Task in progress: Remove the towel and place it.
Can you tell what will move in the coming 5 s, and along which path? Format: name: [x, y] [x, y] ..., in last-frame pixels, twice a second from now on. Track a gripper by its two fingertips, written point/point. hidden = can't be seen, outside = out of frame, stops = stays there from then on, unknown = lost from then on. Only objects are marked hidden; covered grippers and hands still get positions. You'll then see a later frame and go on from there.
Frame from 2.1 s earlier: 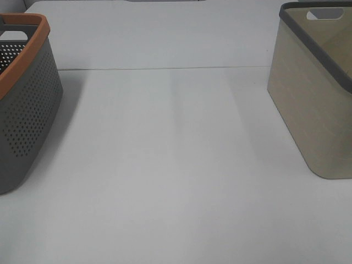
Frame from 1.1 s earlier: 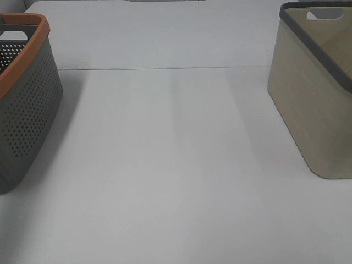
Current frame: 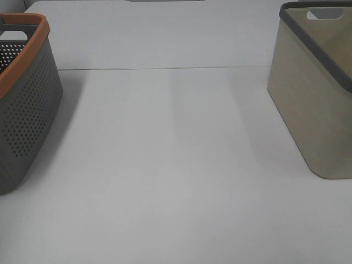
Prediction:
brown towel: hidden hidden hidden hidden [5, 33] [41, 31] [91, 34] [194, 38] [156, 38] [187, 39] [158, 47]
right gripper: outside outside outside outside outside outside outside [312, 106]/[349, 92] [261, 96]/[294, 76] [211, 88]/[252, 63] [189, 81]/[235, 57]

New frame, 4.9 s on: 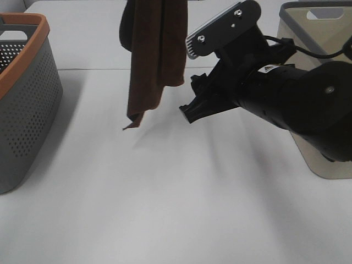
brown towel: [155, 47] [180, 45] [160, 47] [161, 48] [172, 48] [168, 46] [172, 47] [172, 47] [171, 47] [171, 47] [169, 49]
right gripper: [193, 81]/[238, 57] [168, 81]/[215, 57] [171, 77]/[216, 54] [170, 80]/[214, 57] [167, 86]/[210, 63] [166, 83]/[210, 60] [167, 78]/[210, 56] [168, 79]/[210, 58] [169, 80]/[209, 60] [170, 81]/[209, 62] [174, 77]/[212, 63]

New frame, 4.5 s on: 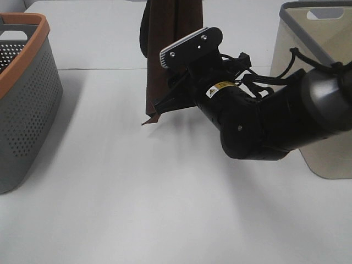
brown towel: [171, 47] [170, 49] [168, 51] [163, 47] [149, 54] [155, 40] [161, 37] [168, 58] [170, 78] [168, 95] [162, 114]
left gripper: outside outside outside outside outside outside outside [109, 37]/[113, 35] [101, 80]/[106, 78] [93, 112]/[99, 110] [81, 130]/[93, 132]
right gripper: [170, 81]/[209, 62] [174, 77]/[212, 63] [178, 73]/[214, 64] [182, 57]/[192, 55] [184, 46]/[189, 43] outside outside [228, 28]/[232, 29] [223, 57]/[227, 57] [222, 93]/[226, 93] [223, 126]/[234, 125]

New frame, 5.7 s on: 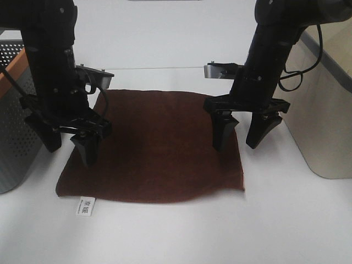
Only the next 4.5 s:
left gripper: [53, 151]/[89, 166] [24, 86]/[76, 101] outside outside outside outside outside outside outside outside
right gripper: [218, 150]/[251, 147] [224, 85]/[262, 85] outside outside outside outside outside outside outside outside

